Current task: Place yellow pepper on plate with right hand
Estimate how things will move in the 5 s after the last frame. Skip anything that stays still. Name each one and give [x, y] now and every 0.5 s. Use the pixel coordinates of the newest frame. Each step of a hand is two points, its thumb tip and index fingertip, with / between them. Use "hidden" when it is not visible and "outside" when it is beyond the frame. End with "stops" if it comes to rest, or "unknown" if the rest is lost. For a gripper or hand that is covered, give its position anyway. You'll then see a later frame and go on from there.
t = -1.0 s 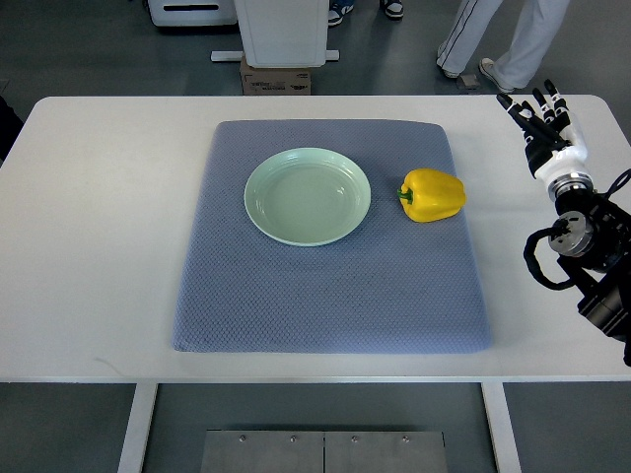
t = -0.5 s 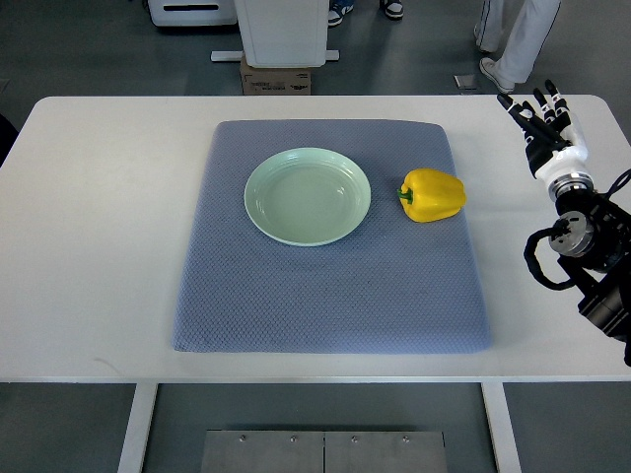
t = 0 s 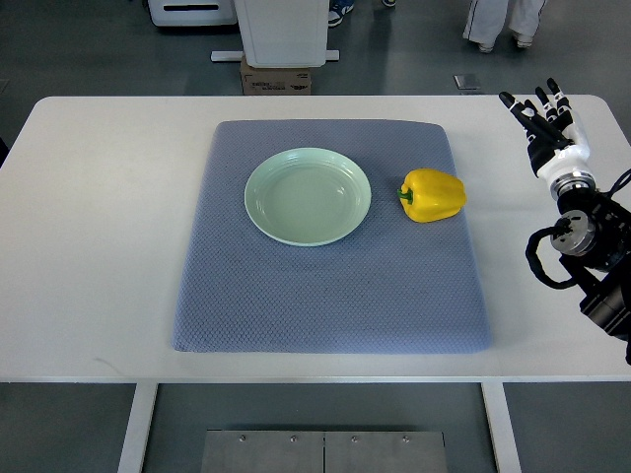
yellow bell pepper: [433, 195] [433, 195] [433, 195] [433, 195] [433, 195] [433, 195] [433, 195] [433, 195] [433, 195] [428, 190] [417, 178]
right robot hand: [501, 94]/[550, 80] [500, 84]/[550, 69] [497, 82]/[547, 67] [484, 109]/[532, 88] [460, 115]/[501, 75] [432, 137]/[448, 68] [426, 186]/[411, 105] [420, 212]/[391, 136] [422, 225]/[389, 153] [415, 221]/[384, 162] [402, 206]/[377, 158]

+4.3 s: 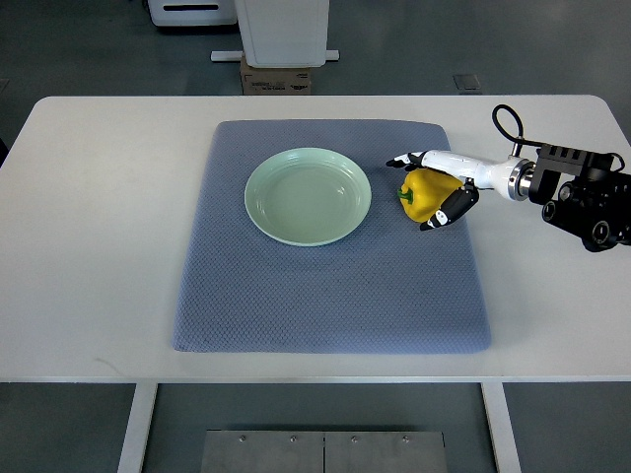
yellow bell pepper: [433, 195] [422, 183] [411, 171] [400, 160] [382, 171] [364, 182] [346, 193] [339, 194] stops
right robot hand: [421, 228]/[386, 164] [407, 212]/[380, 159] [394, 197]/[373, 155] [380, 182]/[367, 151] [363, 194]/[349, 162] [345, 205]/[331, 174] [329, 216]/[313, 185] [326, 205]/[304, 165] [319, 158]/[311, 109] [355, 108]/[371, 63] [414, 90]/[439, 60]

